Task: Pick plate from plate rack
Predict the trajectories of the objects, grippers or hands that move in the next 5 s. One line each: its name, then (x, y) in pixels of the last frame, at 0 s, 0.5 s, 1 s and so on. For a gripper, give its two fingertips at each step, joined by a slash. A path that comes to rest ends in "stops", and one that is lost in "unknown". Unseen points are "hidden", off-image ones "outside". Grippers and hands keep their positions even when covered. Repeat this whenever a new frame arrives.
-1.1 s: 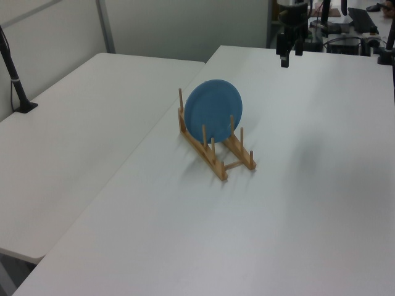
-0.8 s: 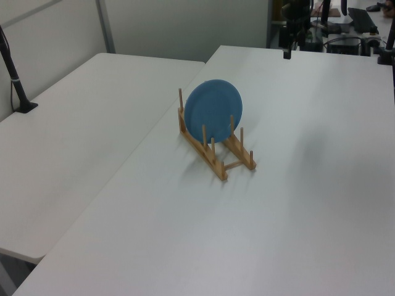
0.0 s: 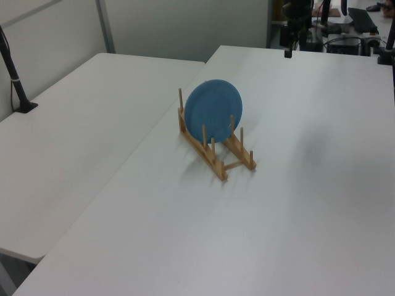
gripper: (302, 46)/(289, 58) (302, 46)/(289, 58) (302, 46)/(289, 58) (302, 46)/(289, 58) (300, 48)/(287, 60) (261, 30)/(251, 46) (230, 38)/(225, 61) (222, 62)/(220, 80) (218, 65)/(217, 81) (216, 68)/(214, 83) (214, 73)/(214, 79)

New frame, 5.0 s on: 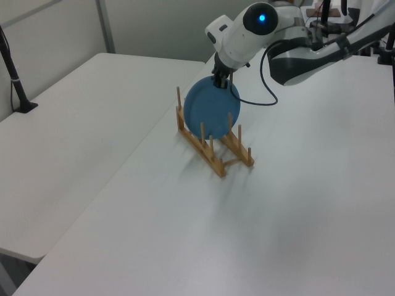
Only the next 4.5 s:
blue plate: (212, 108) (211, 109) (204, 91) (207, 69) (229, 61) (267, 82) (281, 110) (281, 113) stops
gripper: (214, 73)/(214, 79) (214, 78)/(214, 83) (213, 61)/(212, 63) (220, 35)/(220, 37) (250, 36)/(249, 37) (287, 68)/(286, 69) (294, 97)/(293, 98) (298, 87)/(290, 94) (288, 62)/(277, 74) (292, 45)/(280, 56)

